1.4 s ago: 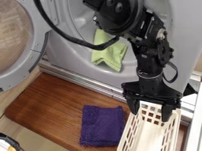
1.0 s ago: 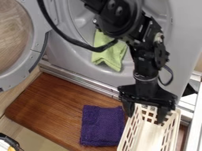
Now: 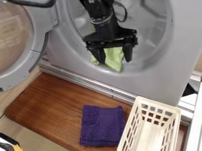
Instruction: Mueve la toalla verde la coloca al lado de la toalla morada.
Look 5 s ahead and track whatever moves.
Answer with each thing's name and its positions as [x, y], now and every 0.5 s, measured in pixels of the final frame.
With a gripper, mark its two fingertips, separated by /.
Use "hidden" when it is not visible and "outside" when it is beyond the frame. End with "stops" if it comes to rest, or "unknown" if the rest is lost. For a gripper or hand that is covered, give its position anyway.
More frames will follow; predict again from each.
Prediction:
green towel: [109, 49] [108, 50] [108, 50] [108, 51] [108, 51] [107, 58] [91, 69] [76, 79] [67, 84] [58, 89] [59, 100]
black robot gripper: [102, 64]/[128, 62] [100, 64]/[123, 63] [99, 63]/[118, 64] [98, 64]/[113, 65] [102, 65]/[109, 66] [101, 71]/[108, 72] [82, 81]/[90, 82] [66, 91]/[74, 91] [60, 97]/[68, 97] [54, 104]/[63, 103] [53, 105]/[70, 102]

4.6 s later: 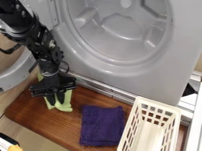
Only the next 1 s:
green towel: [56, 90] [59, 103] [59, 111]
black robot gripper: [53, 105]/[62, 104] [53, 106]/[71, 102] [53, 102]/[78, 99]

